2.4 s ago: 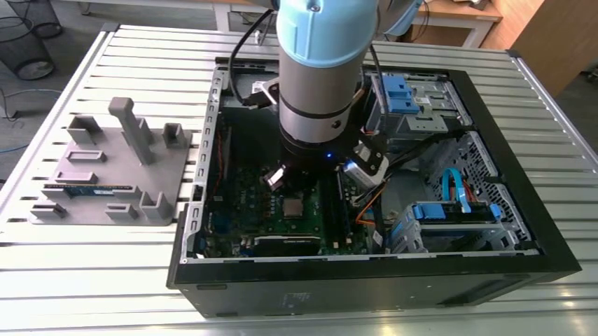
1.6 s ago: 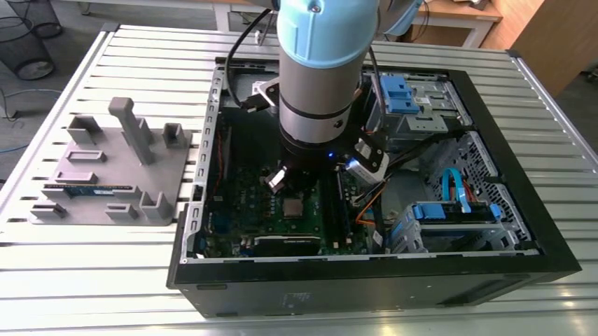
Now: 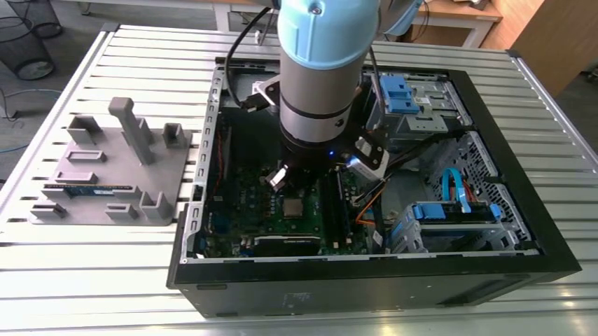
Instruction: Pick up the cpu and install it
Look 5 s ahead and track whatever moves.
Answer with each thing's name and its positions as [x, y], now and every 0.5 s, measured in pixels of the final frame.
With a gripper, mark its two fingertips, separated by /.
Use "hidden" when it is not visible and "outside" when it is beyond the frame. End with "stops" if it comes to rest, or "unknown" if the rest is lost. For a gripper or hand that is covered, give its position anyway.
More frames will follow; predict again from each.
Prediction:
gripper: [306, 194]/[306, 194] [309, 192]/[309, 192] [311, 190]/[311, 190] [314, 187]/[314, 187] [318, 184]/[318, 184] [321, 180]/[321, 180] [322, 178]/[322, 179] [322, 175]/[322, 175] [322, 172]/[322, 172] stops

